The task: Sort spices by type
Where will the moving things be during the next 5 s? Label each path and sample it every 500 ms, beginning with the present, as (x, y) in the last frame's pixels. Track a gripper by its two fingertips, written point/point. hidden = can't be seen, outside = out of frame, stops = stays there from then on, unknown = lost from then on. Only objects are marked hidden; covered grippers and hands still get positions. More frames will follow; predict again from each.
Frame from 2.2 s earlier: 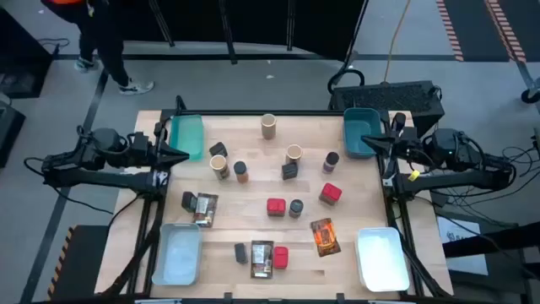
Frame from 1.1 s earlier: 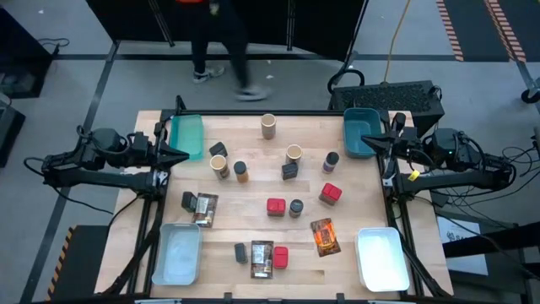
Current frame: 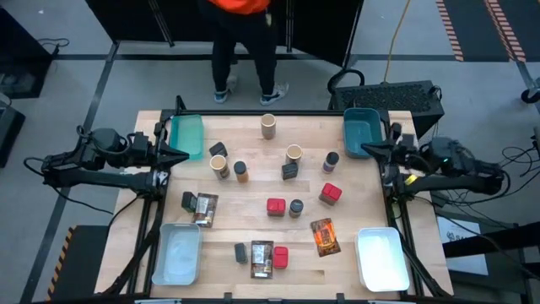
robot's left gripper: (191, 155)/(191, 157) (191, 155)/(191, 157) (192, 150)/(192, 152) (197, 183)/(197, 185) (209, 186)/(209, 188) (182, 186)/(181, 188) (180, 178)/(179, 180) (180, 178)/(179, 180) (183, 161)/(183, 163) (186, 149)/(186, 151) (187, 144)/(188, 146)
robot's right gripper: (359, 147)/(359, 146) (356, 146)/(356, 146) (349, 151)/(349, 151) (346, 147)/(346, 146) (330, 141)/(330, 141) (329, 141)/(330, 140) (335, 130)/(335, 130) (332, 133)/(332, 133) (331, 135)/(331, 134) (328, 134)/(328, 133) (324, 130)/(324, 130)

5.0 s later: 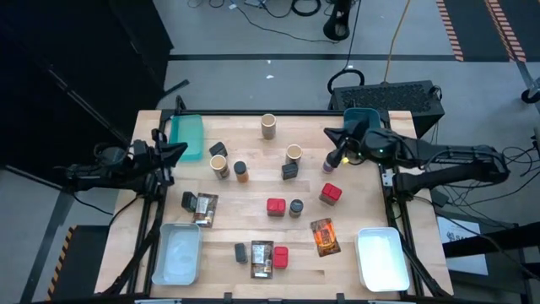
robot's right gripper: (324, 130)/(324, 130) (309, 140)/(313, 135) (295, 143)/(304, 134) (284, 150)/(292, 140) (285, 145)/(297, 138) (285, 151)/(296, 144) (284, 153)/(299, 144) (286, 152)/(301, 144) (284, 155)/(298, 148) (285, 154)/(297, 149) (289, 140)/(300, 132)

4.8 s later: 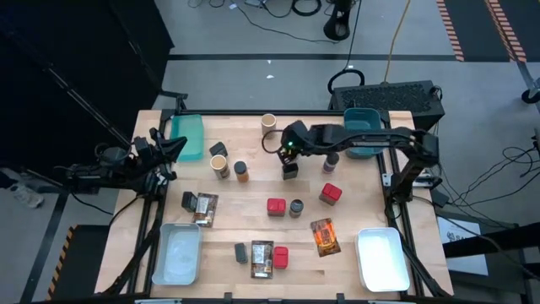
spice jar with tan lid: hidden (288, 134) (314, 133) hidden hidden hidden (356, 120) stops
robot's left gripper: (186, 138)/(187, 140) (186, 139)/(187, 141) (188, 141)/(188, 142) (188, 141)/(188, 142) (190, 143)/(190, 144) (193, 146)/(193, 147) stops
robot's right gripper: (287, 147)/(298, 140) (285, 131)/(294, 122) (310, 135)/(320, 126) (343, 113)/(356, 107) (345, 112)/(357, 108) (354, 114)/(367, 110) (352, 119)/(364, 116) stops

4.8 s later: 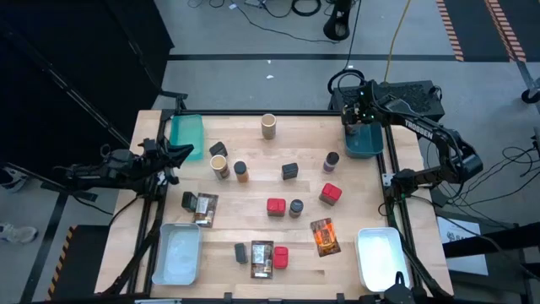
robot's left gripper: (193, 146)/(194, 148) (193, 146)/(194, 148) (193, 146)/(194, 147) (193, 146)/(193, 147) (193, 146)/(194, 147) (193, 146)/(194, 147) (193, 146)/(193, 147) (193, 146)/(194, 147) (193, 146)/(194, 147) (193, 147)/(194, 148) (206, 153)/(206, 154)
robot's right gripper: (350, 116)/(362, 115) (349, 115)/(362, 113) (349, 115)/(363, 113) (349, 115)/(363, 113) (349, 115)/(363, 113) (349, 115)/(363, 113) (349, 115)/(363, 114) (349, 114)/(363, 113) (347, 113)/(365, 111) (342, 106)/(360, 101) (322, 126)/(335, 112)

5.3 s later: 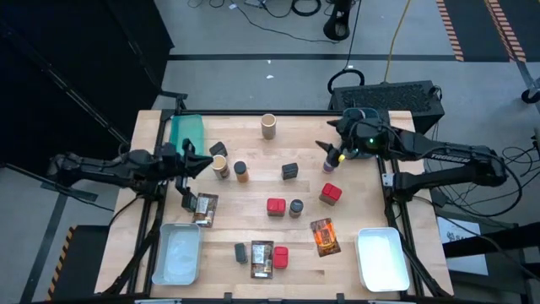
robot's left gripper: (215, 161)/(214, 162) (224, 166)/(224, 168) (233, 171)/(233, 173) (240, 175)/(240, 176) (240, 177)/(240, 178) (241, 175)/(241, 176) (243, 171)/(243, 172) (241, 166)/(242, 173) (241, 161)/(244, 171) (240, 159)/(243, 170) (239, 156)/(243, 172)
robot's right gripper: (315, 142)/(326, 124) (310, 165)/(316, 144) (307, 179)/(311, 155) (307, 180)/(310, 155) (308, 180)/(311, 155) (310, 168)/(315, 144) (314, 162)/(320, 138) stops

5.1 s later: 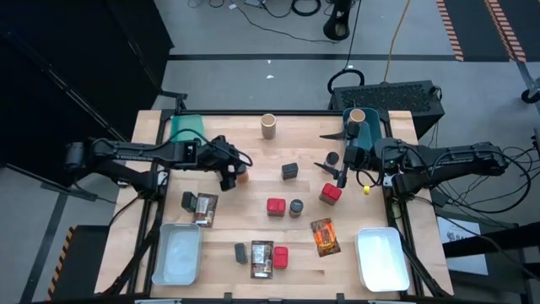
orange spice bottle with black cap: (241, 171) (241, 171) (241, 171) (241, 171) (241, 171) (241, 172) (241, 172) (241, 172) (243, 180) (230, 207) (207, 231)
robot's left gripper: (240, 156)/(243, 173) (240, 156)/(243, 173) (240, 160)/(242, 177) (239, 159)/(242, 176) (241, 158)/(244, 175) (241, 158)/(244, 175) (242, 160)/(245, 176) (244, 162)/(245, 173) (248, 167)/(249, 178) (239, 202)/(236, 215) (199, 226)/(198, 239)

